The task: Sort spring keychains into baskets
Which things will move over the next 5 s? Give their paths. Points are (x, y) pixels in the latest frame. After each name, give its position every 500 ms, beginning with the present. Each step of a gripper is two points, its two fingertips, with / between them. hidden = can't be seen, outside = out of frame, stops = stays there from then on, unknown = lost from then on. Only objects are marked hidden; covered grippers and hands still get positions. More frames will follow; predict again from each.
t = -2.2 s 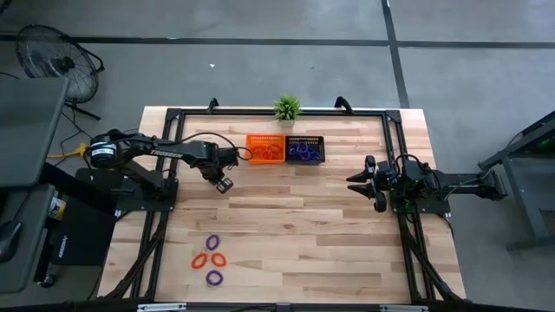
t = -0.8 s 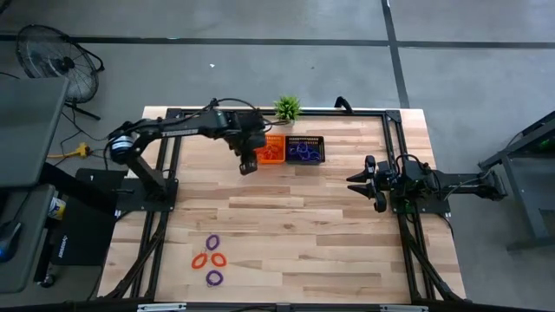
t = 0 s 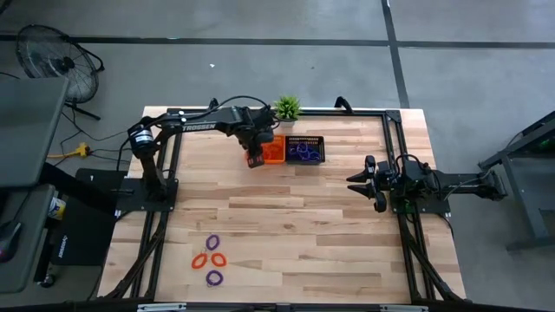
purple spring keychain: (212, 242) (212, 242) (212, 242) (212, 242) hidden hidden hidden hidden hidden hidden (287, 154)
robot's left gripper: (260, 149)/(260, 154) (253, 154)/(256, 161) (229, 171)/(233, 178) (207, 195)/(211, 202) (199, 216)/(204, 222) (204, 233)/(210, 238) (204, 233)/(210, 238) (206, 235)/(209, 237) (219, 230)/(220, 231) (249, 201)/(250, 202) (272, 159)/(273, 161)

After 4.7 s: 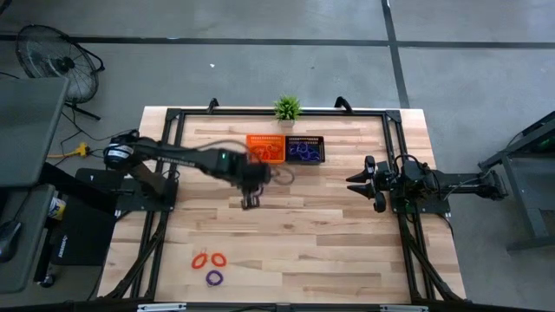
purple spring keychain: hidden (287, 154) (300, 151) (301, 153) (301, 153) hidden (301, 153) stops
robot's left gripper: (257, 183)/(257, 184) (282, 148)/(282, 149) (302, 139)/(303, 140) (300, 137)/(303, 144) (288, 151)/(290, 159) (265, 168)/(266, 176) (233, 197)/(235, 206) (202, 215)/(207, 222) (186, 241)/(192, 247) (190, 254)/(196, 260) (192, 254)/(197, 260)

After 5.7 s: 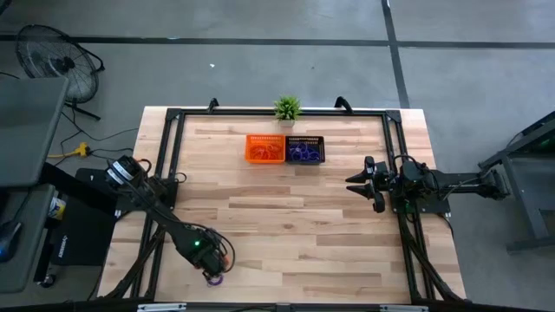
orange spring keychain: hidden hidden hidden (246, 180) (259, 153) (268, 149) stops
robot's left gripper: (200, 253)/(201, 254) (215, 229)/(215, 230) (230, 197)/(230, 198) (242, 173)/(242, 174) (251, 151)/(252, 152) (263, 142)/(264, 143) (262, 143)/(266, 148) (257, 148)/(261, 153) (235, 175)/(240, 181) (218, 210)/(223, 216) (209, 234)/(214, 240)

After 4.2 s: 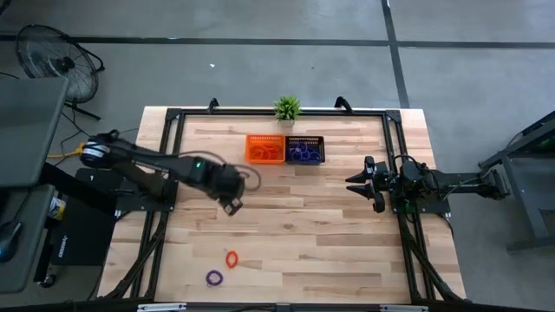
robot's left gripper: (226, 191)/(230, 197) (212, 218)/(217, 225) (213, 241)/(218, 247) (221, 252)/(227, 257) (221, 254)/(228, 258) (220, 257)/(228, 260) (226, 258)/(234, 261) (230, 260)/(232, 261) (235, 252)/(236, 253) (243, 223)/(243, 224) (255, 187)/(255, 187)

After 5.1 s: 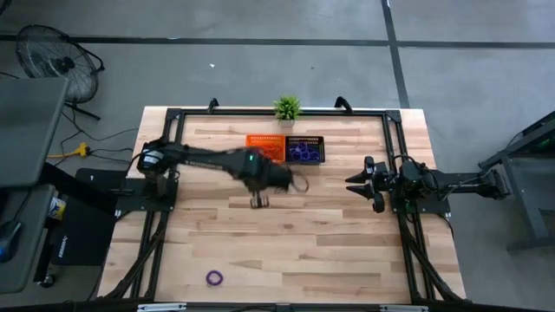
robot's left gripper: (257, 179)/(257, 179) (259, 139)/(259, 140) (259, 137)/(259, 137) (259, 137)/(259, 143) (258, 145)/(260, 152) (238, 163)/(243, 168) (206, 217)/(211, 223) (211, 252)/(214, 260) (211, 263)/(212, 271) (214, 262)/(214, 271) (223, 251)/(222, 259)

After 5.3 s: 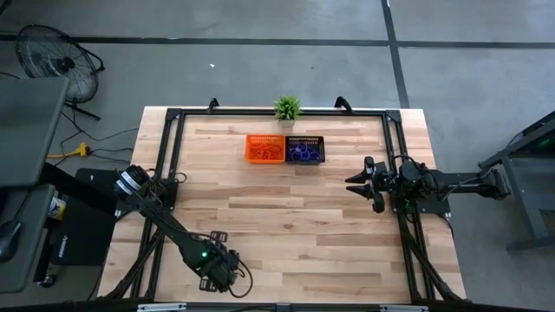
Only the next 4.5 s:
purple spring keychain: hidden hidden hidden hidden (281, 183) (297, 163) (306, 151) (306, 152) (305, 153) hidden
robot's left gripper: (224, 251)/(222, 259) (224, 255)/(224, 256) (235, 247)/(235, 247) (248, 229)/(248, 229) (275, 181)/(275, 182) (295, 143)/(296, 143) (304, 142)/(304, 142) (301, 140)/(302, 141) (301, 140)/(306, 142) (316, 153)/(317, 154)

